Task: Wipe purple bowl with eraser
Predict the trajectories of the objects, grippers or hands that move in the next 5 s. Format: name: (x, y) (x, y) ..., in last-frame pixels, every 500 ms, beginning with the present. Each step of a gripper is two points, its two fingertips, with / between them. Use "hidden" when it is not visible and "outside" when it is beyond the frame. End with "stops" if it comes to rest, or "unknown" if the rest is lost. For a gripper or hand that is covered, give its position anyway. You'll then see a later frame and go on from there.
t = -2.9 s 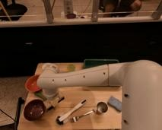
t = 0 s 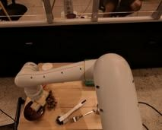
wooden eraser with black felt: (40, 101) (39, 101) (36, 100) (26, 103) (28, 110) (33, 107) (38, 101) (27, 105) (28, 111) (37, 112) (39, 103)
robot's right gripper: (37, 105)/(36, 105) (37, 106)/(35, 105) (33, 104)/(32, 104) (23, 107)/(22, 107) (22, 118)/(21, 117) (32, 115)/(31, 115) (36, 106)/(34, 105) (24, 110)/(22, 110) (25, 118)/(23, 118) (34, 118)/(32, 118) (37, 107)/(36, 107)

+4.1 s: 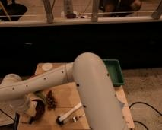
wooden eraser with black felt: (29, 113) (37, 110) (39, 101) (30, 101) (26, 110) (37, 110) (40, 105) (36, 104) stops
robot's right gripper: (27, 118)/(26, 118) (34, 117)/(33, 117) (37, 106)/(36, 106) (26, 106)/(25, 106) (22, 116)/(21, 116) (34, 117)/(32, 117) (38, 110)/(36, 109) (33, 109)/(31, 109) stops

